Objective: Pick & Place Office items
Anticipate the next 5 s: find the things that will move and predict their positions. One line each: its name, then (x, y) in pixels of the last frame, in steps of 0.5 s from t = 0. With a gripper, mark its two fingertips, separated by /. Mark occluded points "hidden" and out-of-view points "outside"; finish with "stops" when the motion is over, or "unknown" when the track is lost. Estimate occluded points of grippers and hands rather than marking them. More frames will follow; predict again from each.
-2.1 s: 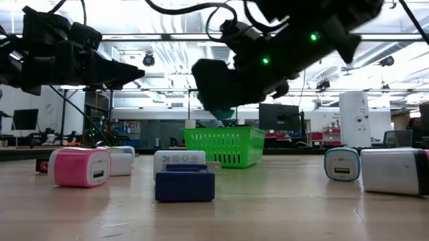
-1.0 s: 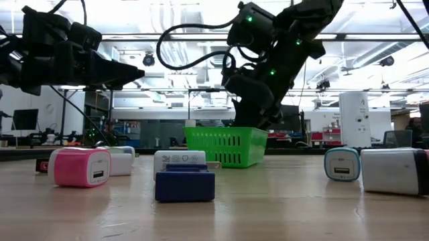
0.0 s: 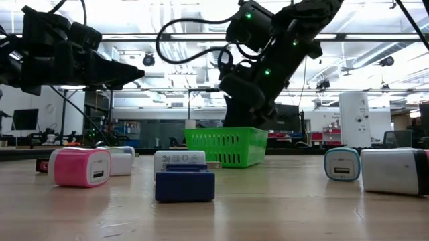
robot's left gripper: (145, 74)/(137, 71) (149, 76)/(140, 73) (149, 77)/(140, 73) (149, 76)/(140, 73) (148, 76)/(139, 73) (135, 84)/(115, 78) (121, 73)/(93, 66) (102, 102)/(43, 82) (127, 128)/(44, 114) (119, 158)/(23, 154) (122, 168)/(48, 175)
robot's right gripper: (220, 139)/(231, 140) (195, 103)/(204, 104) (186, 65)/(193, 70) (204, 41)/(208, 50) (204, 41)/(208, 51) (204, 43)/(208, 52) (206, 56)/(210, 62) (216, 54)/(218, 60) (233, 59)/(232, 63) (236, 57)/(236, 61) (238, 53)/(236, 59)

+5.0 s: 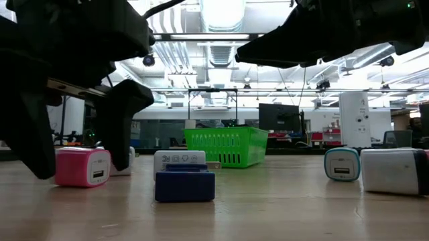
pink and white USB charger: (80, 167) (80, 167) (85, 167) (89, 166) (107, 138) (134, 106) (160, 86) (186, 65) (201, 85) (215, 105) (221, 115)
robot's left gripper: (122, 168)/(48, 175) (114, 169)/(59, 176) (104, 178)/(73, 184) (102, 178)/(76, 183) (124, 154)/(96, 158) (161, 86)/(147, 83) (186, 64)/(181, 63) (194, 67)/(192, 66) (204, 70)/(203, 68) (225, 107)/(225, 105) (220, 130)/(222, 130)
robot's right gripper: (238, 53)/(236, 59) (238, 53)/(236, 58) (237, 53)/(236, 58) (237, 52)/(236, 58) (237, 53)/(236, 58) (237, 51)/(236, 56) (236, 37)/(235, 44) (247, 25)/(244, 34) (240, 41)/(239, 47) (245, 50)/(243, 54) (249, 45)/(247, 50)

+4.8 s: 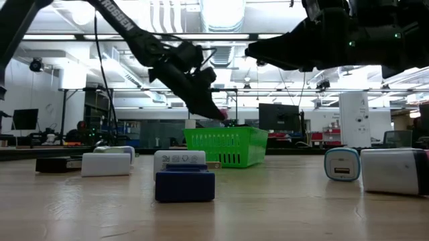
robot's left gripper: (222, 121)/(223, 119) (220, 140)/(222, 140) (218, 142)/(220, 141) (218, 142)/(219, 141) (222, 118)/(222, 116) (229, 106)/(227, 104) (200, 72)/(197, 69) (173, 64)/(167, 59) (171, 71)/(163, 66) stops
robot's right gripper: (248, 49)/(245, 53) (251, 44)/(248, 49) (251, 45)/(248, 50) (251, 45)/(248, 50) (251, 48)/(248, 52) (251, 59)/(249, 63) (254, 75)/(251, 77) (259, 105)/(252, 106) (297, 95)/(280, 103) (345, 114)/(317, 119) (364, 119)/(328, 122)

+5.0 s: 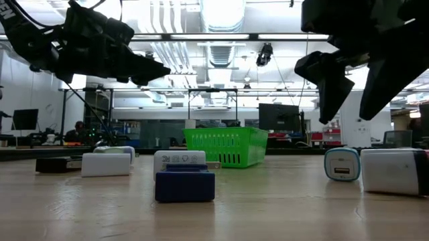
light blue and white USB charger: (342, 164) (342, 164) (342, 164) (340, 164) (337, 164) (333, 164) (305, 162) (258, 139) (216, 101) (209, 81) (205, 87)
robot's right gripper: (364, 119)/(328, 122) (364, 138)/(318, 135) (378, 168)/(328, 160) (367, 170)/(322, 161) (355, 169)/(328, 163) (353, 170)/(331, 165) (316, 164)/(296, 159) (251, 146)/(241, 140) (212, 97)/(210, 95) (206, 79)/(205, 80) (202, 85)/(203, 86)

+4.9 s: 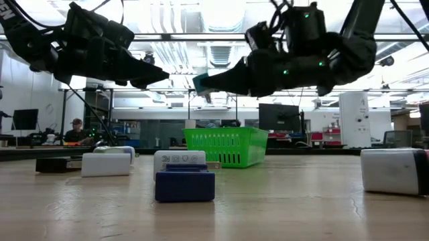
light blue and white USB charger: (204, 84) (208, 100) (211, 116) (214, 125) hidden hidden hidden hidden hidden hidden hidden
robot's left gripper: (169, 76)/(162, 72) (169, 76)/(162, 72) (169, 76)/(162, 72) (169, 76)/(162, 72) (169, 76)/(162, 72) (169, 77)/(161, 73) (169, 78)/(161, 74) (165, 92)/(156, 88) (163, 97)/(155, 92) (157, 112)/(145, 103) (139, 127)/(121, 112)
robot's right gripper: (201, 82)/(202, 83) (208, 100)/(211, 101) (208, 115)/(211, 115) (219, 123)/(222, 124) (219, 135)/(221, 136) (213, 136)/(215, 137) (212, 137)/(219, 138) (195, 95)/(200, 98) (193, 68)/(196, 73) (205, 50)/(205, 57) (229, 61)/(228, 65)

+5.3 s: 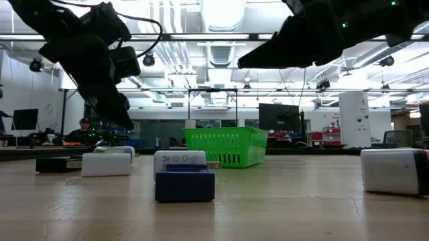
lavender and white USB charger: (122, 156) (122, 156) (122, 156) (122, 156) (119, 156) (120, 151) (135, 130) (150, 109) (163, 91) (180, 90) (200, 100)
robot's left gripper: (131, 129)/(121, 111) (124, 143)/(126, 132) (124, 157)/(130, 155) (119, 161)/(126, 161) (120, 161)/(122, 161) (121, 162)/(120, 162) (145, 150)/(143, 149) (161, 108)/(160, 105) (170, 90)/(168, 89) (184, 88)/(182, 86) (206, 98)/(206, 97)
robot's right gripper: (239, 64)/(239, 66) (251, 74)/(251, 72) (253, 76)/(253, 75) (252, 74)/(253, 73) (252, 74)/(253, 73) (252, 74)/(253, 73) (252, 72)/(252, 72) (248, 61)/(249, 62) (232, 42)/(233, 47) (230, 49)/(225, 53) (247, 54)/(241, 59)

